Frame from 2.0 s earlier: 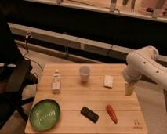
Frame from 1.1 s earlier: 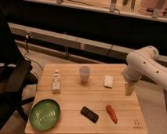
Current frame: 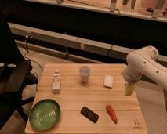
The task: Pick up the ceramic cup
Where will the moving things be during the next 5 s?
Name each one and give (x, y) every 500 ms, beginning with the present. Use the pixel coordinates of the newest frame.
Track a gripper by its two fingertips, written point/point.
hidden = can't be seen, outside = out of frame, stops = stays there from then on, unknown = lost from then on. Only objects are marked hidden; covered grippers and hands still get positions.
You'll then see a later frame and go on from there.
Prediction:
robot's right gripper: (127, 95)/(123, 76) (126, 93)/(121, 75) (124, 92)/(119, 74) (123, 91)/(117, 73) (120, 89)/(113, 72) (117, 88)/(109, 71) (113, 87)/(104, 71) (109, 86)/(99, 71) (106, 85)/(96, 71) (105, 85)/(94, 71) (104, 84)/(92, 71)

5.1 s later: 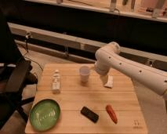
robot's right gripper: (104, 84)/(92, 71) (103, 84)/(90, 71) (101, 84)/(89, 71) (100, 84)/(87, 72) (100, 83)/(86, 72) (99, 83)/(86, 72) (99, 83)/(85, 73) (98, 83)/(85, 73) (98, 83)/(84, 73) stops

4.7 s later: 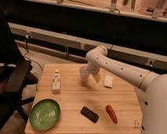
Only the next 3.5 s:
translucent grey cup: (85, 74) (85, 74) (85, 74) (85, 74) (85, 74) (85, 74) (84, 73) (83, 70)
robot's right gripper: (97, 82)/(84, 73) (96, 82)/(83, 73) (96, 82)/(83, 72) (95, 82)/(83, 72) (94, 81)/(83, 73) (92, 80)/(84, 74) (89, 76)/(87, 75) (89, 73)/(87, 72)

